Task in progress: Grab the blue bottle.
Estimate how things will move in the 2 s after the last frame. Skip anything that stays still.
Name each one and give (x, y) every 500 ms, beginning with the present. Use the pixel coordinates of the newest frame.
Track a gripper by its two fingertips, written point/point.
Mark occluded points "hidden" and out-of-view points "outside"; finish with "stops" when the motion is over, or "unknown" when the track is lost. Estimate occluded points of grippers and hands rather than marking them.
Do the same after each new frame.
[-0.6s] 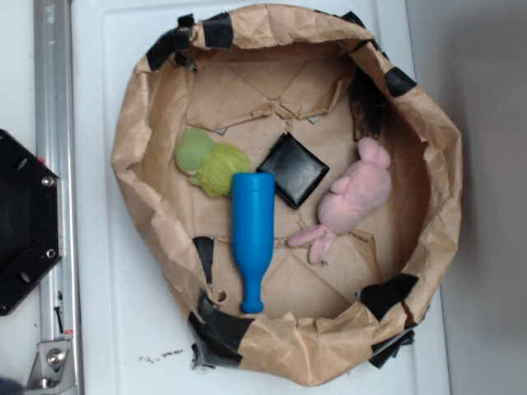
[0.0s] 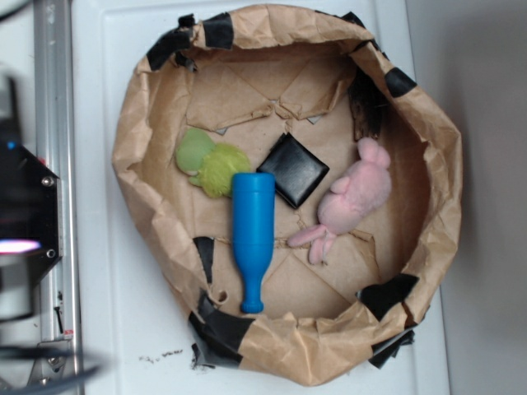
blue plastic bottle: (253, 233) (254, 234) (261, 239) (268, 237) (296, 197)
robot's right gripper: (43, 131)/(48, 257) (275, 93)/(253, 183) (301, 188)/(249, 244) (275, 235)/(222, 267) (300, 160)/(264, 221)

